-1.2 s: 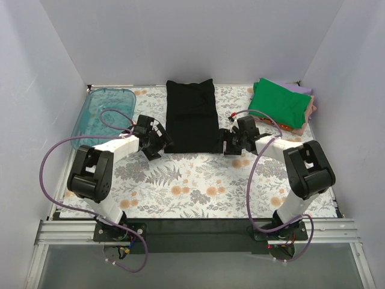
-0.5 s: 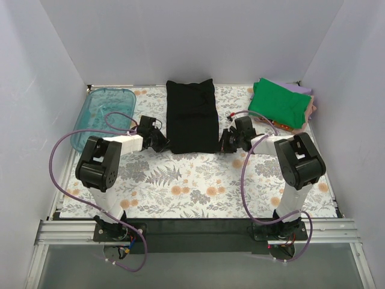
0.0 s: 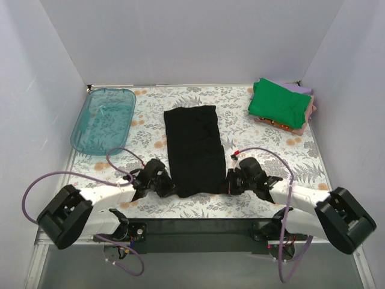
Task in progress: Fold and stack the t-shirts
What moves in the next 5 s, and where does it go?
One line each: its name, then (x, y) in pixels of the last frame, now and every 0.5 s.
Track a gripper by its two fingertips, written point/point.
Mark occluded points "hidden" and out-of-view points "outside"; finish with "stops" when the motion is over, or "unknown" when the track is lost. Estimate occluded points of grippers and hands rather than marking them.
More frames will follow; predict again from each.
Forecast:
black t-shirt: (195, 152) (192, 167) (190, 155) (190, 145) (188, 137) (187, 138) (186, 137) (185, 137) (186, 137) (188, 139) (199, 133)
robot's left gripper: (179, 191)/(180, 191) (174, 209)/(176, 208) (173, 184)/(174, 183) (166, 154)/(167, 153) (160, 125)/(161, 123) (160, 128)/(161, 127) (149, 128)/(162, 113) (138, 168)/(152, 152) (137, 173)/(151, 156) stops
robot's right gripper: (220, 191)/(220, 191) (229, 203)/(229, 203) (227, 168)/(227, 168) (222, 133)/(222, 133) (213, 112)/(213, 112) (207, 115)/(207, 115) (206, 114)/(221, 112) (204, 128)/(220, 123) (203, 138)/(211, 136) (211, 144)/(211, 144) (224, 118)/(224, 118)

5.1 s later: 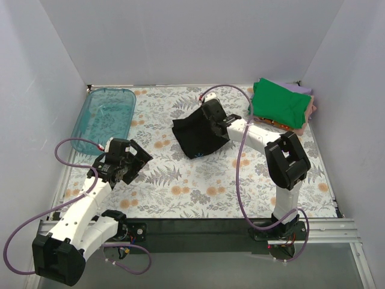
black t-shirt: (200, 132) (223, 111) (238, 97) (245, 88) (253, 76) (270, 90) (287, 97) (282, 97) stops
robot's left gripper: (137, 174)/(151, 157) (138, 166)/(152, 149) (139, 161)/(154, 145) (139, 160)/(154, 144) (139, 160)/(154, 144) (140, 163)/(155, 147) (141, 162)/(155, 147) (142, 162)/(156, 146) (141, 160)/(156, 144) (142, 160)/(156, 144) (138, 159)/(153, 143)
robot's right gripper: (223, 122)/(223, 122) (243, 99)/(243, 99) (255, 83)/(255, 83) (262, 74)/(262, 74) (267, 65)/(267, 65) (297, 93)/(297, 93) (299, 110)/(310, 117) (290, 101)/(307, 109) (285, 82)/(304, 87) (278, 92)/(295, 94) (271, 87)/(293, 89)

